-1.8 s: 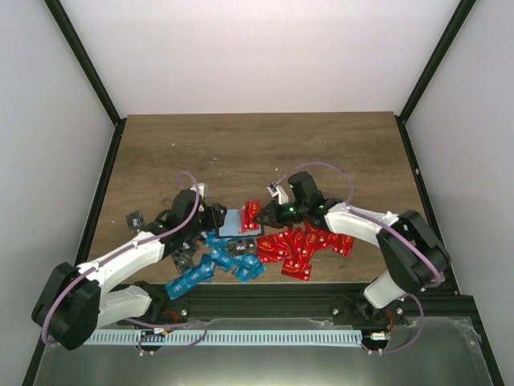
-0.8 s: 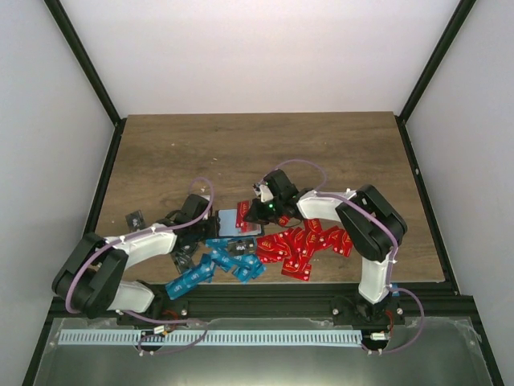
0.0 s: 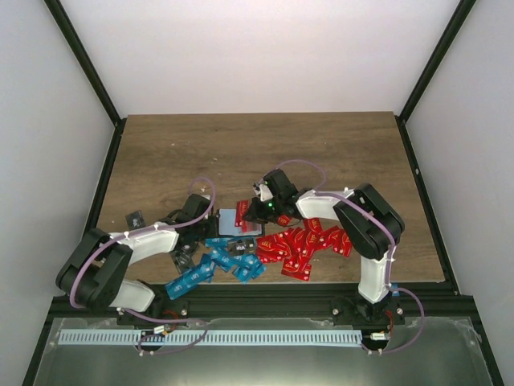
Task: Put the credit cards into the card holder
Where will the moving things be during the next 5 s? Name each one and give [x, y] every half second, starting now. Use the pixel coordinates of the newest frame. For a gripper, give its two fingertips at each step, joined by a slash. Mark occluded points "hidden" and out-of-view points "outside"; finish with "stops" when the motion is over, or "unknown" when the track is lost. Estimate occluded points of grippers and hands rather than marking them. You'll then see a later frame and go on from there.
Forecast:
red credit card: [242, 214] [240, 218] [239, 219] [237, 220] [234, 220] [233, 220] [234, 220] [237, 221] [239, 221] [243, 221] [244, 221]
robot's left gripper: [214, 226]/[216, 226] [216, 226]/[217, 226] [217, 226]/[218, 226] [218, 226]/[219, 226] [218, 226]/[219, 226] [218, 226]/[219, 226] [219, 226]/[220, 226] [216, 227]/[219, 227] [231, 221]/[234, 221] [247, 223]/[248, 223] [247, 228]/[247, 228]
robot's right gripper: [243, 219]/[243, 219] [240, 223]/[240, 223] [240, 226]/[240, 226] [236, 226]/[236, 226] [233, 225]/[233, 225] [232, 226]/[233, 226] [231, 225]/[239, 228] [233, 215]/[249, 218] [259, 221]/[275, 225] [257, 220]/[273, 224] [254, 219]/[268, 225]

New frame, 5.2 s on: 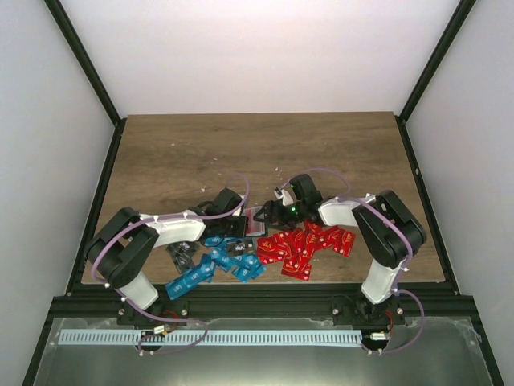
robot's left gripper: [247, 228]/[247, 228] [249, 227]/[249, 227] [249, 229]/[250, 229] [254, 231]/[254, 231] [257, 234]/[257, 234] [257, 234]/[257, 234] [248, 224]/[249, 224] [236, 222]/[239, 223] [232, 223]/[235, 224] [224, 227]/[234, 228] [220, 224]/[232, 225]
robot's right gripper: [254, 218]/[267, 225] [251, 216]/[261, 222] [261, 219]/[277, 225] [252, 222]/[264, 228] [252, 224]/[262, 229] [252, 223]/[263, 227] [245, 219]/[258, 223] [237, 218]/[250, 222] [234, 218]/[247, 221] stops

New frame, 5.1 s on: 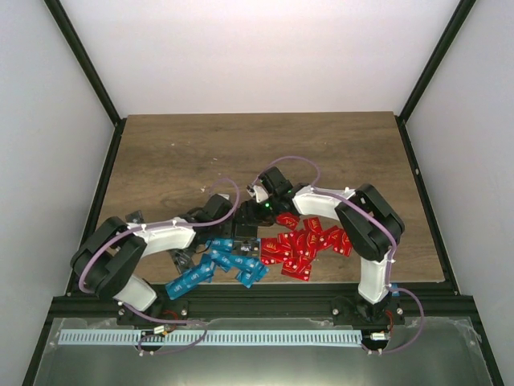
robot's left gripper: [220, 222]/[232, 224] [219, 212]/[230, 212] [227, 203]/[231, 203] [238, 206]/[240, 207] [237, 209]/[238, 209] stops
robot's right gripper: [235, 222]/[248, 223] [234, 222]/[247, 223] [235, 221]/[246, 223] [234, 220]/[243, 221] [233, 218]/[241, 219] [233, 218]/[237, 219] [233, 218]/[236, 218] [233, 218]/[233, 218] [236, 215]/[236, 215] [240, 218]/[240, 218] [241, 220]/[241, 220]

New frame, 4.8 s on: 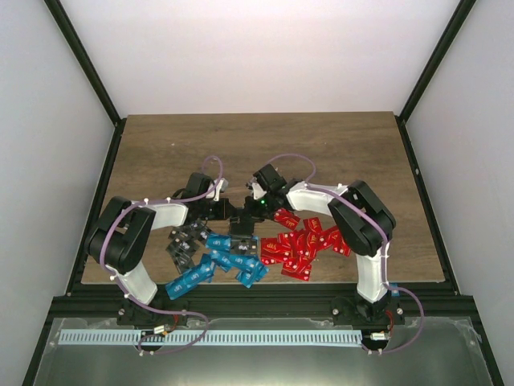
black card holder: [242, 222] [242, 222] [242, 223] [242, 223] [243, 224] [243, 224] [244, 225] [246, 227] [248, 229] [251, 236] [250, 246]
black VIP card: [243, 246] [243, 247] [243, 247] [244, 247] [244, 248] [244, 249] [245, 249] [247, 251] [247, 251] [249, 259] [247, 270]
blue credit card: [249, 275] [249, 275] [249, 275] [249, 275] [250, 276] [250, 277] [250, 277] [252, 279] [252, 279] [257, 285] [262, 293]
blue credit card: [246, 263] [246, 263] [246, 263] [246, 263] [246, 264] [246, 265] [246, 265] [248, 267] [248, 267] [249, 274] [247, 284]
robot's left gripper: [234, 210]/[235, 210] [234, 210]/[235, 210] [233, 209]/[234, 209] [238, 211]/[239, 211] [239, 219]/[239, 219] [239, 220]/[240, 220] [240, 222]/[240, 222] [242, 228]/[242, 228] [243, 231]/[243, 231] [245, 235]/[246, 235] [244, 244]/[245, 244]
robot's right gripper: [241, 219]/[241, 219] [241, 220]/[241, 220] [241, 222]/[241, 222] [241, 223]/[241, 223] [242, 224]/[242, 224] [242, 224]/[242, 224] [242, 225]/[242, 225] [245, 227]/[245, 227] [246, 228]/[246, 228] [247, 228]/[253, 229] [246, 223]/[253, 224]

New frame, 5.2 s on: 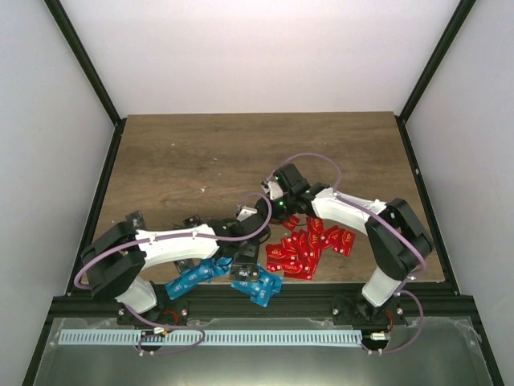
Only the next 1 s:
robot's left gripper: [245, 240]/[246, 240] [239, 203]/[249, 206] [175, 176]/[208, 173]
robot's right gripper: [249, 217]/[256, 219] [266, 171]/[288, 173] [300, 158]/[328, 154]

